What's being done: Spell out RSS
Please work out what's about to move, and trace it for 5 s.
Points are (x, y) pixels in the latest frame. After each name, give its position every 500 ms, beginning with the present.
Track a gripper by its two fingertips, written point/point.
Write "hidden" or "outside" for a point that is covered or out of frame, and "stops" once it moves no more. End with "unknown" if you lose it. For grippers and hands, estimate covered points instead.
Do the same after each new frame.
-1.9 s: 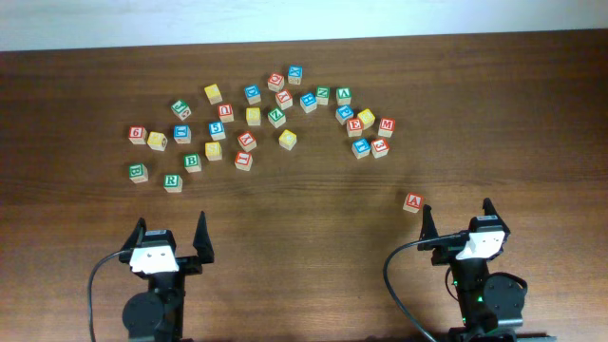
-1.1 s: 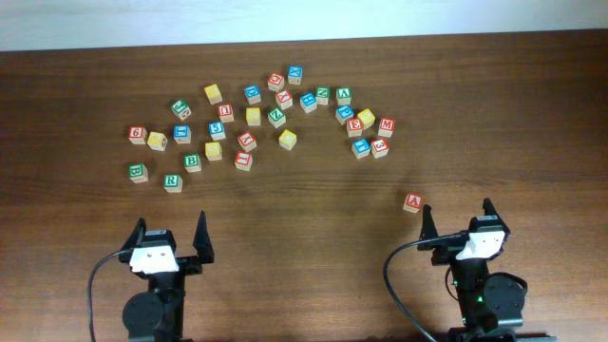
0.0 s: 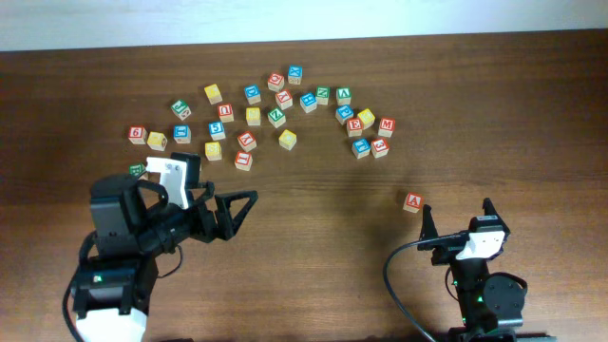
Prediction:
green R block: hidden hidden (173, 183) (173, 183) (173, 183) (173, 183) (179, 182) (206, 183) (275, 195) (282, 198) (288, 201)
robot's left gripper: (213, 184)/(250, 194) (183, 205)/(226, 195) (167, 182)/(210, 166) (105, 196)/(149, 166) (151, 192)/(183, 179) (157, 178)/(180, 173) (167, 184)/(178, 182) (210, 175)/(216, 171) (272, 193)/(281, 193) (279, 201)/(290, 200) (274, 202)/(302, 199)

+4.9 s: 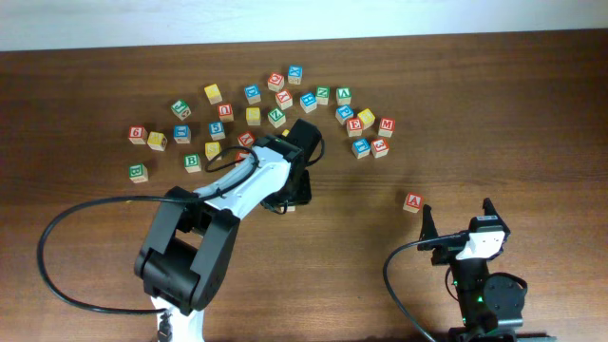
robot's left gripper: (278, 202)/(297, 200) (244, 125)/(290, 116) (113, 169)/(156, 142) (107, 171)/(149, 143) stops
robot's right gripper: (428, 207)/(478, 204) (428, 207)/(478, 204) (428, 207)/(478, 204) (428, 207)/(478, 204) (421, 202)/(471, 194) (448, 201)/(505, 162) (262, 57)/(295, 41) (228, 102)/(261, 100) (239, 123)/(264, 122) (245, 115)/(268, 116) (249, 117)/(269, 117)

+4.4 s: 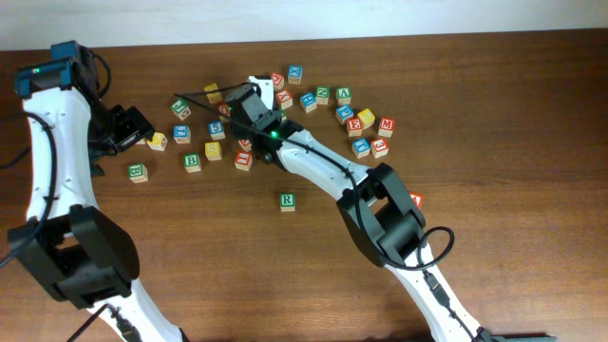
robot's right gripper: (245, 118)/(269, 119) (248, 118)/(270, 119) (257, 118)/(269, 118) (271, 72)/(282, 73) (314, 179)/(327, 179) (305, 168)/(327, 166) (315, 165)/(329, 164) (317, 161)/(327, 160) (314, 206)/(321, 205) (308, 199)/(317, 200) (307, 197)/(317, 197)

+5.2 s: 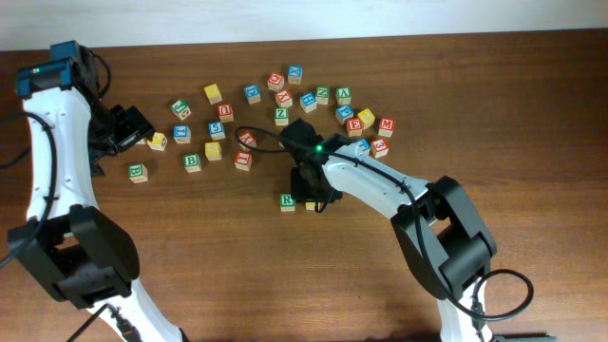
yellow S block: (213, 151) (213, 151) (213, 151) (213, 151) (213, 151) (213, 152) (212, 153) (212, 154) (292, 175) (341, 199) (337, 199)
robot's left gripper: (107, 171)/(149, 143) (107, 171)/(149, 143) (107, 171)/(149, 143) (107, 171)/(149, 143) (108, 167)/(149, 139) (194, 137)/(224, 131) (207, 155)/(219, 153) (209, 151)/(218, 150) (305, 166)/(313, 165) (335, 199)/(344, 200) (327, 200)/(347, 200)
robot's right gripper: (305, 196)/(318, 196) (300, 189)/(319, 189) (359, 107)/(406, 115) (468, 108)/(514, 129) stops

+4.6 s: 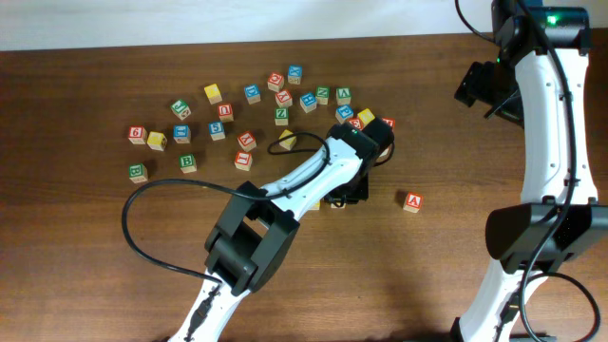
green R block: hidden hidden (288, 201) (288, 201) (288, 201) (290, 202) (294, 202) (300, 202) (306, 202) stops
robot's left gripper: (334, 199)/(344, 200) (327, 195)/(347, 195) (239, 85)/(274, 79) (236, 202)/(238, 201) (246, 201)/(246, 201) (268, 201)/(268, 201) (284, 204)/(284, 204) (291, 202)/(291, 202) (295, 205)/(295, 205) (285, 202)/(285, 202) (272, 200)/(272, 200)
robot's right gripper: (468, 109)/(514, 129) (468, 109)/(514, 129) (467, 109)/(514, 129) (442, 114)/(487, 135) (406, 176)/(406, 176) (358, 205)/(358, 205) (347, 203)/(348, 203) (340, 208)/(340, 208) (343, 203)/(343, 203) (348, 207)/(348, 207) (330, 180)/(330, 180)

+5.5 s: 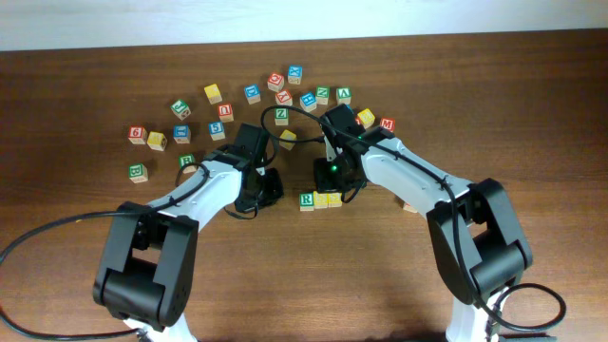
robot's left gripper: (272, 200)/(272, 200) (272, 201)/(272, 201) (272, 202)/(272, 202) (271, 202)/(271, 202) (271, 202)/(271, 202) (284, 215)/(284, 215) (303, 220)/(303, 220) (303, 216)/(303, 216) (269, 200)/(269, 200) (284, 204)/(284, 204) (289, 202)/(289, 202)
robot's right gripper: (325, 186)/(325, 186) (325, 185)/(326, 185) (349, 219)/(350, 219) (341, 214)/(342, 214) (343, 201)/(343, 201) (354, 199)/(354, 199) (354, 199)/(354, 199) (355, 199)/(355, 199) (351, 201)/(352, 201) (340, 201)/(340, 201) (337, 200)/(337, 200)

